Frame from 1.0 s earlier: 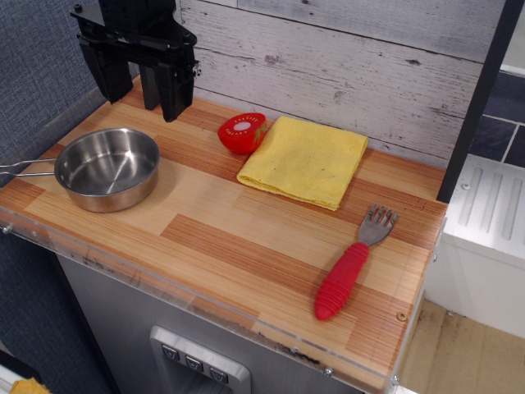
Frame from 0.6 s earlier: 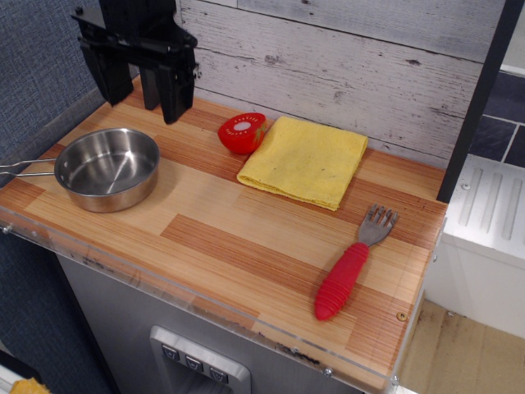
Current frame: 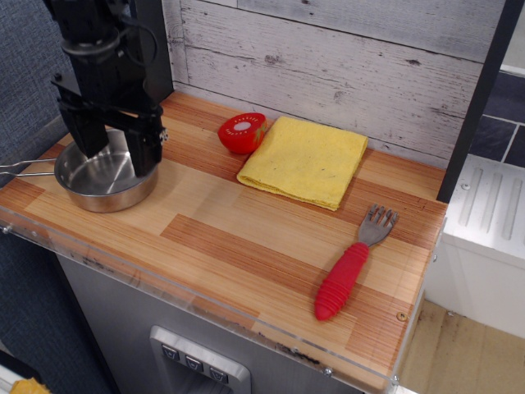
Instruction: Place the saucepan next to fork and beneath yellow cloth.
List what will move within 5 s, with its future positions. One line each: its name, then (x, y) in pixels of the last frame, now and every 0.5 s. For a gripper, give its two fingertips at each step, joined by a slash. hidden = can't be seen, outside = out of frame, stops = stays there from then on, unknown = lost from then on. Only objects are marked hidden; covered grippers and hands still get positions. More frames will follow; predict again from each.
steel saucepan: (104, 169) (106, 170) (110, 172) (102, 163) (135, 85) (217, 115) (208, 186) (261, 221) (275, 244) stops
black robot gripper: (94, 154)/(144, 173) (107, 178)/(147, 197) (123, 197)/(150, 214) (135, 181)/(147, 189) (157, 97)/(170, 107) (235, 136)/(243, 149) (221, 207)/(226, 222) (266, 251)/(271, 266) (274, 263)/(281, 285) (205, 184)/(231, 216) (107, 61)/(166, 76)

